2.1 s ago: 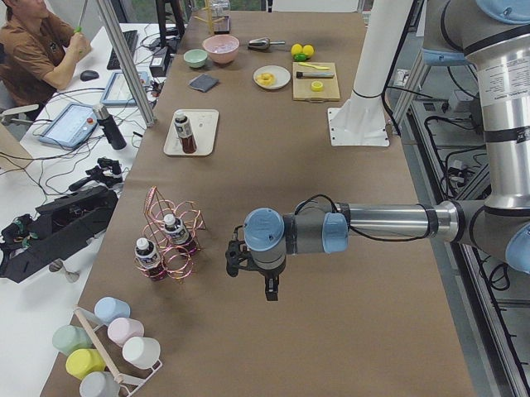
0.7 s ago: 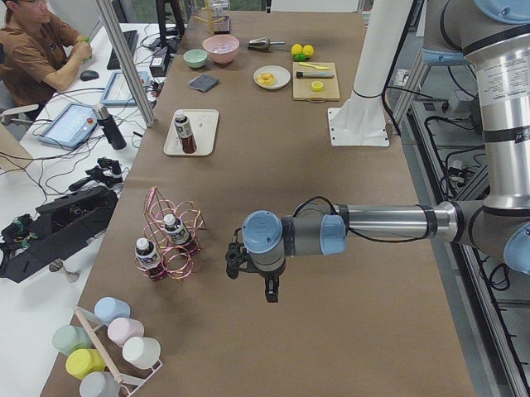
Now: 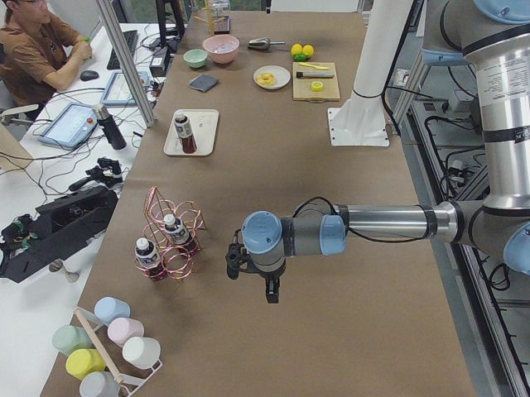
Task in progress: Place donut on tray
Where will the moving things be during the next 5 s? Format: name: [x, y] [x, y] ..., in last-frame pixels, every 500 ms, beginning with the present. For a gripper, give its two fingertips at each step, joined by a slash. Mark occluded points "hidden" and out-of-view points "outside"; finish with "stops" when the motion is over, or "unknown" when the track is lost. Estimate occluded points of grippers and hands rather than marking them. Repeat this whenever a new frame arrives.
yellow glazed donut: [266, 79] [266, 79] [266, 79] [266, 79] [266, 79] [266, 79] [266, 79] [265, 78] [264, 78] [260, 79] [246, 85]
round white plate: [272, 77] [272, 77] [272, 77] [272, 77] [272, 77] [272, 77] [272, 77] [271, 77] [270, 76] [266, 78] [252, 85]
left gripper: [268, 13]/[268, 12] [269, 13]/[269, 12] [264, 26]/[264, 24] [259, 40]/[259, 37] [259, 50]/[259, 47] [260, 59]/[260, 56] [262, 69]/[262, 64] [262, 70]/[262, 67] [263, 70]/[263, 68] [263, 69]/[263, 67] [253, 74]/[253, 73]
right gripper: [273, 303]/[272, 294] [274, 303]/[273, 294] [276, 305]/[275, 296] [279, 306]/[277, 298] [280, 308]/[278, 300] stops

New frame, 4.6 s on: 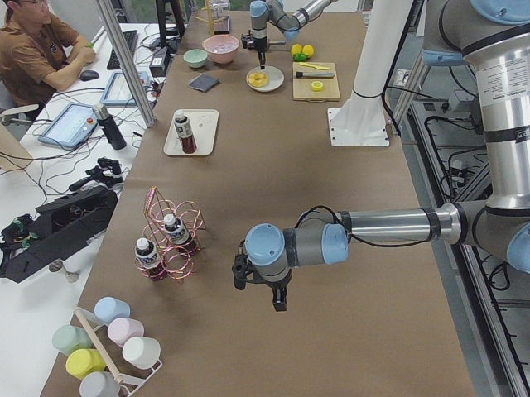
yellow glazed donut: [258, 79] [241, 87] [223, 95] [207, 102] [194, 108] [190, 113] [192, 117] stops
round white plate: [265, 79] [247, 87] [229, 96] [212, 104] [197, 112] [192, 117] [191, 122] stops
left gripper: [263, 69]/[263, 67] [249, 77]/[250, 75] [236, 85]/[237, 84] [223, 94]/[225, 93] [212, 103]/[215, 103] [209, 110]/[212, 109] [207, 114]/[213, 112] [206, 106]/[218, 103] [216, 83]/[229, 79] [236, 60]/[244, 57] [256, 38]/[260, 35]

